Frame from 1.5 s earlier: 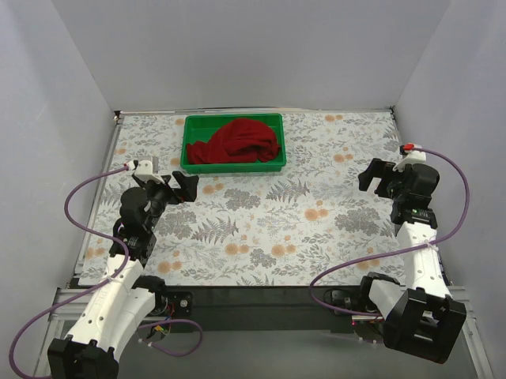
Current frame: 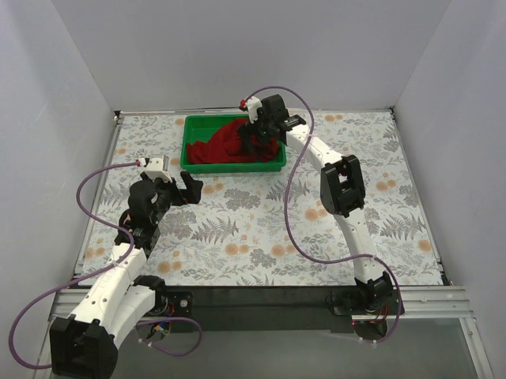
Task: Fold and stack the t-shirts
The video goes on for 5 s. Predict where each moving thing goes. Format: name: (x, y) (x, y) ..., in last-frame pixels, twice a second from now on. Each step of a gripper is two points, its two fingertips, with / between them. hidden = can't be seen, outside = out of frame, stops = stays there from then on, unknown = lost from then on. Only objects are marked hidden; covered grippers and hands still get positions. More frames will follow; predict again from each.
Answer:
red t-shirt: (236, 143) (278, 141) (321, 139) (350, 159) (338, 193) stops
green plastic tray: (234, 143) (234, 143) (234, 143) (234, 143) (234, 143) (234, 143) (234, 143) (234, 143) (200, 154) (157, 167) (140, 166)
robot's left gripper: (175, 181)/(203, 181) (176, 181)/(203, 182) (175, 180)/(203, 181) (175, 180)/(203, 181) (178, 179)/(205, 182) (183, 180)/(209, 182) (220, 174)/(238, 194) (234, 162)/(241, 186) (234, 167)/(236, 175) (204, 177)/(208, 179) (168, 163)/(173, 163)
robot's right gripper: (245, 148)/(261, 133) (254, 129)/(256, 128) (332, 12)/(335, 10) (351, 93)/(353, 92) (344, 171)/(355, 165) (340, 189)/(363, 176) (332, 195)/(349, 179) (331, 196)/(347, 179) stops

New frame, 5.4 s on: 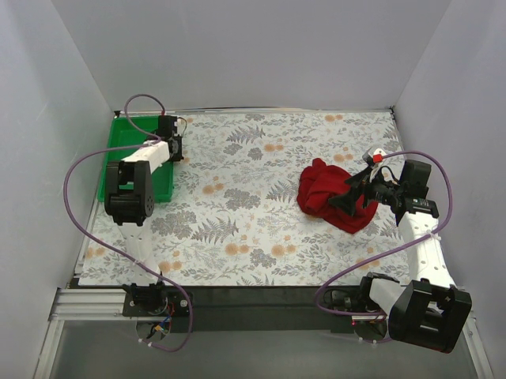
red t-shirt: (336, 195) (336, 195) (336, 195) (336, 195) (336, 195) (332, 187) (318, 162) (302, 160) (288, 222) (285, 240) (285, 240)
robot's left gripper: (170, 159)/(175, 159) (159, 155)/(181, 155) (151, 136)/(181, 133) (180, 179)/(204, 181) (189, 184)/(210, 189) (191, 185)/(212, 190) (195, 185)/(214, 191) (209, 188)/(224, 194) (230, 189)/(247, 199) (219, 192)/(239, 203) (232, 194)/(250, 194)
robot's right gripper: (329, 198)/(344, 181) (329, 198)/(344, 181) (329, 200)/(344, 182) (334, 199)/(351, 183) (337, 198)/(354, 186) (338, 190)/(345, 185) (337, 166)/(338, 165) (323, 97)/(324, 95) (338, 125)/(339, 124) (340, 213)/(340, 211) (338, 214)/(339, 212)

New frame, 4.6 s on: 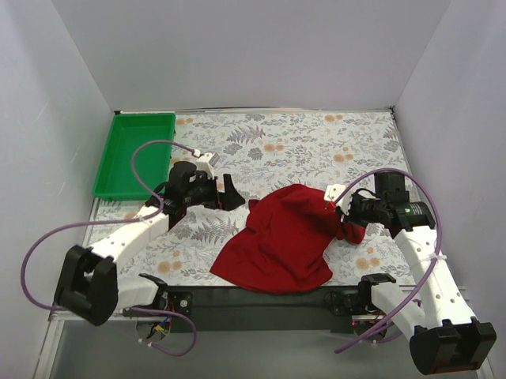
red t-shirt: (285, 240) (285, 240) (285, 240) (283, 235) (278, 221) (275, 228) (277, 235) (281, 241) stops
robot's left gripper: (225, 197)/(245, 201) (241, 204)/(257, 203) (252, 203)/(256, 204) (250, 178)/(252, 178) (230, 132)/(233, 133) (225, 148)/(228, 149) (243, 225)/(244, 226) (247, 262)/(252, 265) (219, 215)/(240, 222) (188, 203)/(212, 205) (158, 199)/(182, 196)
robot's right gripper: (339, 213)/(339, 212) (338, 216)/(339, 215) (338, 217)/(338, 216) (339, 215)/(339, 213) (352, 195)/(353, 194) (347, 200)/(348, 199) (343, 238)/(346, 222) (311, 221)/(311, 197) (265, 216)/(261, 198) (244, 230)/(237, 216) (228, 238)/(222, 227)

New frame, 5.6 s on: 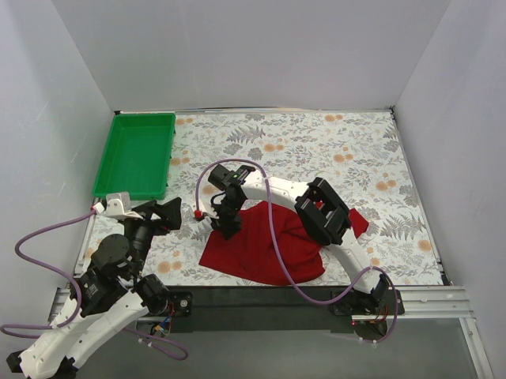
robot's left gripper: (156, 199)/(179, 196) (156, 199)/(179, 196) (157, 199)/(181, 196) (159, 199)/(183, 196) (162, 198)/(186, 196) (162, 198)/(187, 196) (163, 198)/(187, 196) (163, 198)/(187, 196) (165, 198)/(189, 197) (199, 212)/(211, 210) (206, 224)/(227, 220)
robot's right gripper: (225, 240)/(222, 233) (224, 236)/(222, 233) (222, 230)/(221, 228) (222, 225)/(222, 224) (222, 233)/(219, 226) (220, 234)/(216, 227) (220, 233)/(217, 227) (219, 231)/(218, 229) (219, 226)/(218, 224) (232, 214)/(231, 213) (232, 217)/(232, 216)

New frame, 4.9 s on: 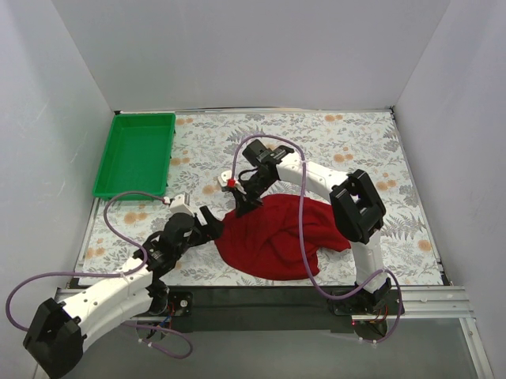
red t-shirt: (285, 235) (288, 236) (289, 236) (289, 236) (289, 234) (288, 231) (290, 204) (293, 161) (294, 131) (290, 156) (284, 211)
robot's left gripper: (203, 229)/(223, 223) (209, 235)/(224, 231) (219, 238)/(231, 236) (230, 240)/(233, 239) (222, 231)/(224, 230) (215, 218)/(217, 218) (210, 214)/(212, 213) (180, 147)/(184, 147) (141, 116)/(145, 115) (75, 105)/(80, 105) (134, 96)/(138, 96)
robot's right gripper: (236, 218)/(235, 217) (251, 222)/(251, 221) (253, 220)/(253, 219) (253, 220)/(253, 219) (257, 212)/(256, 211) (264, 192)/(263, 191) (276, 176)/(276, 175) (349, 76)/(350, 75) (437, 31)/(439, 29) outside (464, 33)/(467, 32)

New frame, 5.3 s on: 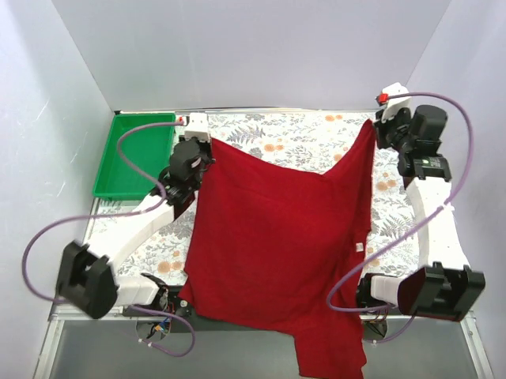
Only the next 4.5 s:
red t-shirt: (281, 245) (278, 225) (275, 205) (274, 196) stops
robot's left gripper: (203, 137)/(206, 137) (199, 138)/(202, 138) (199, 130)/(201, 130) (193, 124)/(196, 124) (195, 128)/(198, 128) (198, 131)/(200, 130) (201, 134)/(203, 134) (201, 136)/(203, 136) stops
robot's right gripper: (374, 124)/(375, 123) (345, 128)/(346, 128) (342, 101)/(343, 101) (340, 100)/(341, 99) (340, 93)/(341, 92) (336, 98)/(337, 98) (333, 110)/(334, 110) (343, 105)/(344, 105) (337, 120)/(338, 119) (346, 120)/(346, 119)

